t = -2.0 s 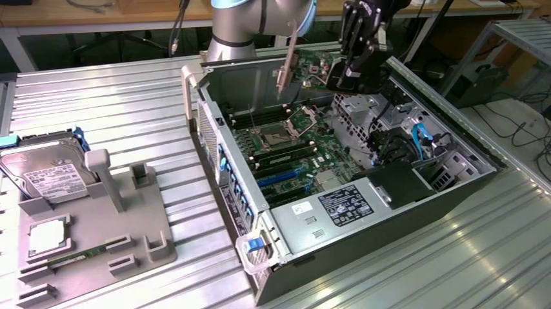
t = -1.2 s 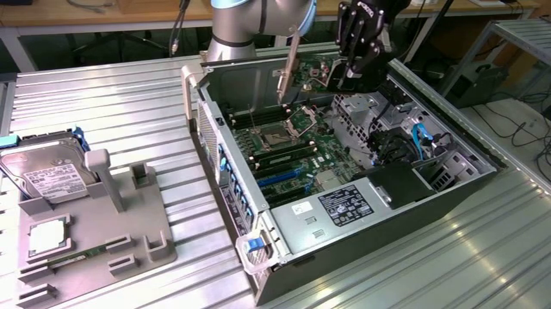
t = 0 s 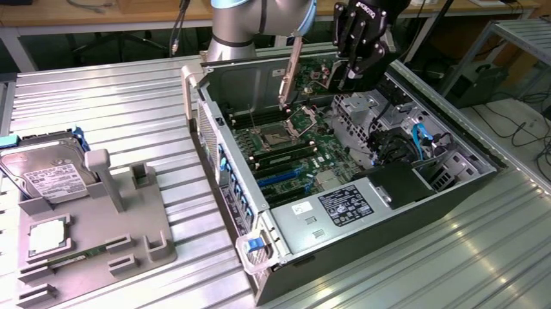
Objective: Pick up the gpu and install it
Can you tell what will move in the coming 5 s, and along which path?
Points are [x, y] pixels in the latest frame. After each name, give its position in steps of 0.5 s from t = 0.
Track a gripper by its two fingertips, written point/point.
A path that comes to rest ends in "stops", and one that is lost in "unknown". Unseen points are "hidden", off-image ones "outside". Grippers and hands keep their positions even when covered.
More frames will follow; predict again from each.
green graphics card with metal bracket: [333, 74] [333, 74] [333, 75] [333, 75] [333, 76] [333, 76] [333, 76] [333, 78] [331, 83] [328, 89] [325, 95]
gripper: [339, 79]/[345, 87] [339, 79]/[345, 87] [339, 79]/[345, 87] [338, 80]/[345, 87] [338, 80]/[345, 87] [339, 80]/[345, 87] [339, 80]/[345, 87] [338, 80]/[345, 88] [337, 85]/[343, 92] [333, 92]/[339, 99] [330, 97]/[336, 104]

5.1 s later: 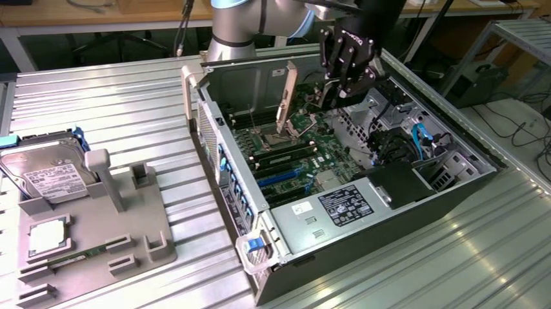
green graphics card with metal bracket: [325, 96] [322, 100] [320, 105] [318, 109] [316, 113] [314, 116] [314, 117] [313, 118] [307, 122] [299, 128] [294, 132]
gripper: [330, 98]/[336, 105] [328, 102]/[334, 109] [325, 106]/[331, 113] [324, 110]/[329, 117] [322, 115]/[327, 122] [320, 117]/[326, 124] [320, 117]/[326, 124] [319, 118]/[324, 125] [316, 121]/[321, 128] [305, 128]/[310, 135] [298, 133]/[303, 140]

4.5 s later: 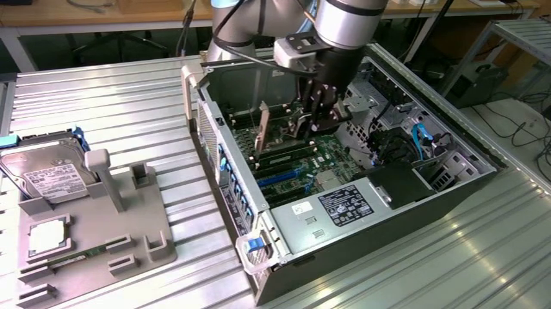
green graphics card with metal bracket: [299, 128] [294, 132] [292, 136] [291, 138] [290, 141] [289, 143] [288, 147] [287, 150] [285, 153] [284, 155] [283, 157]
gripper: [305, 128]/[310, 135] [298, 133]/[303, 140] [297, 136]/[302, 144] [299, 137]/[304, 144] [298, 140]/[302, 147] [294, 142]/[298, 149] [295, 146]/[300, 153] [292, 151]/[297, 158] [291, 153]/[296, 160] [290, 155]/[295, 163] [289, 158]/[293, 165]

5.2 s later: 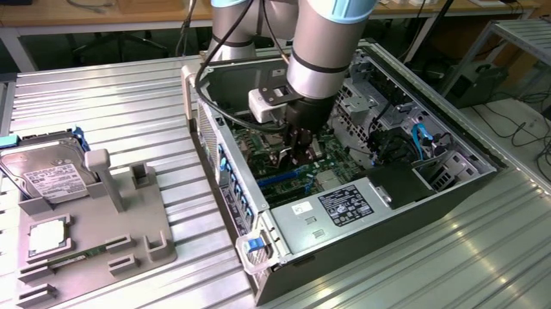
green graphics card with metal bracket: [282, 158] [281, 160] [279, 162] [279, 163] [278, 165] stops
gripper: [288, 158]/[292, 166] [286, 160]/[290, 168] [285, 162]/[289, 169] [284, 163]/[288, 170] stops

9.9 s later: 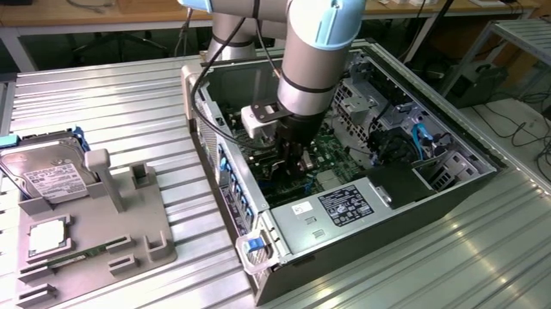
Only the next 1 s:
gripper: [282, 165]/[287, 175] [284, 156]/[290, 167] [287, 152]/[292, 162]

